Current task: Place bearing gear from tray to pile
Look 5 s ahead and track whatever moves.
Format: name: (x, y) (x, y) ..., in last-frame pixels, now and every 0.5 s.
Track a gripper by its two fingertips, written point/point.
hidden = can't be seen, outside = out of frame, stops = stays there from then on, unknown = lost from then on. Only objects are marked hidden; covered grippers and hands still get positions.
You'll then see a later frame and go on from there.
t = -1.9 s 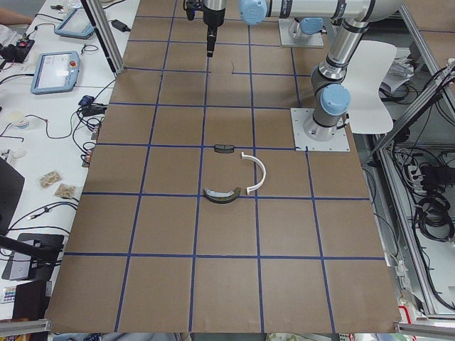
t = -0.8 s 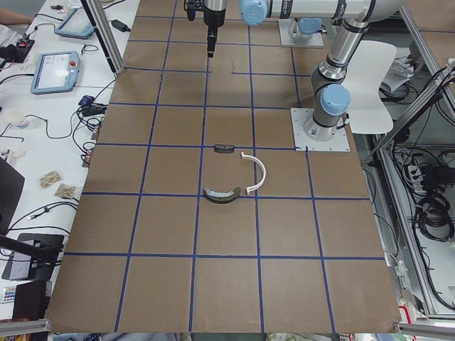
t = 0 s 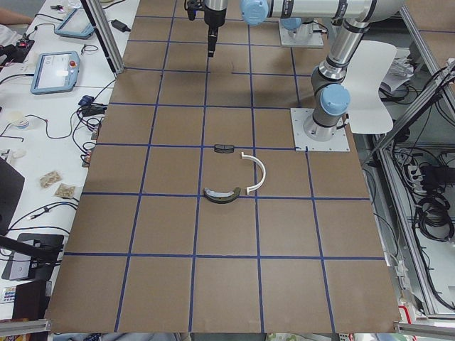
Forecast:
robot's right gripper: outside outside outside outside outside outside outside outside outside outside (215, 30)/(213, 29)

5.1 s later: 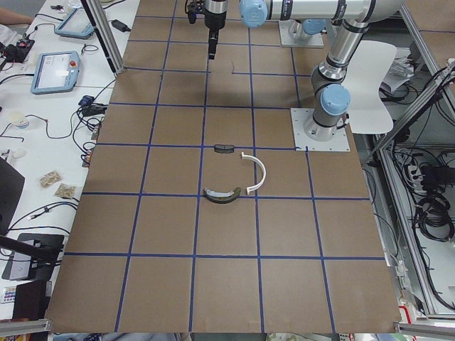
robot's left gripper: (212, 60)/(214, 46) (213, 60)/(214, 46) (213, 60)/(214, 46) (213, 61)/(214, 47) (215, 65)/(218, 52) (211, 67)/(216, 53) (216, 71)/(217, 59) (219, 78)/(220, 67) (220, 79)/(221, 69) (220, 79)/(220, 74) (218, 77)/(218, 74)
robot's right gripper: (216, 39)/(214, 38) (217, 61)/(216, 60) (215, 53)/(209, 46) (211, 17)/(205, 7) outside outside outside outside outside outside outside

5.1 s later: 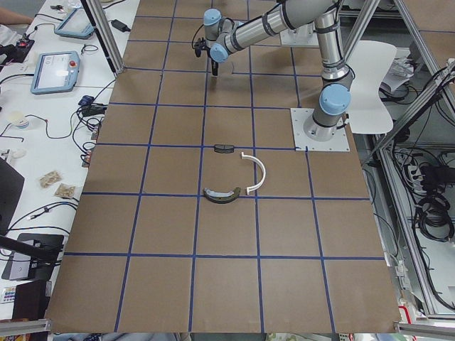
small black bearing gear: (215, 75) (207, 91) (205, 124) (210, 159) (222, 173) (226, 170) stops
small black bearing gear: hidden hidden hidden (208, 24) (209, 61) (210, 70) hidden hidden hidden (210, 72) (210, 72)
robot's left gripper: (216, 77)/(216, 74) (207, 93)/(208, 89) (206, 129)/(208, 124) (213, 161)/(214, 156) (224, 172)/(225, 166) (228, 171)/(228, 162) (217, 164)/(218, 149) (200, 125)/(205, 109) (199, 93)/(204, 79) (206, 76)/(208, 64) (210, 78)/(210, 67)
robot's right gripper: outside outside outside (207, 27)/(207, 26) (209, 63)/(209, 61) (205, 58)/(205, 50) (200, 14)/(202, 3) outside outside stops

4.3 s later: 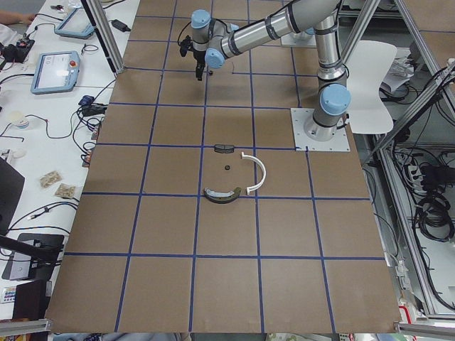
small black bearing gear: (210, 72) (210, 72) (210, 72) (207, 82) (200, 99) (194, 116) (203, 132) (214, 148) (224, 161) stops
robot's left gripper: (202, 79)/(205, 66) (209, 77)/(210, 66) (210, 77)/(210, 69) (210, 75)/(209, 72) (197, 86)/(198, 83) (196, 122)/(198, 119) (214, 154)/(216, 150) (226, 161)/(227, 157) (228, 161)/(229, 157) (227, 163)/(228, 158) (220, 164)/(224, 150)

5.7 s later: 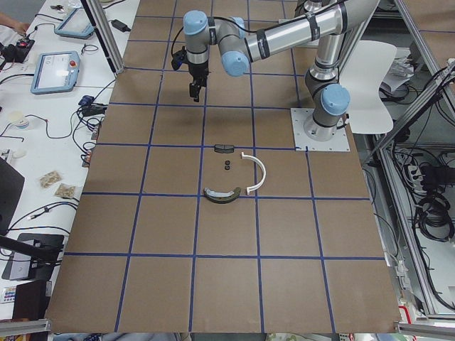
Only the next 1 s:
robot's left gripper: (197, 105)/(204, 91) (203, 68)/(208, 55) (207, 60)/(211, 46)

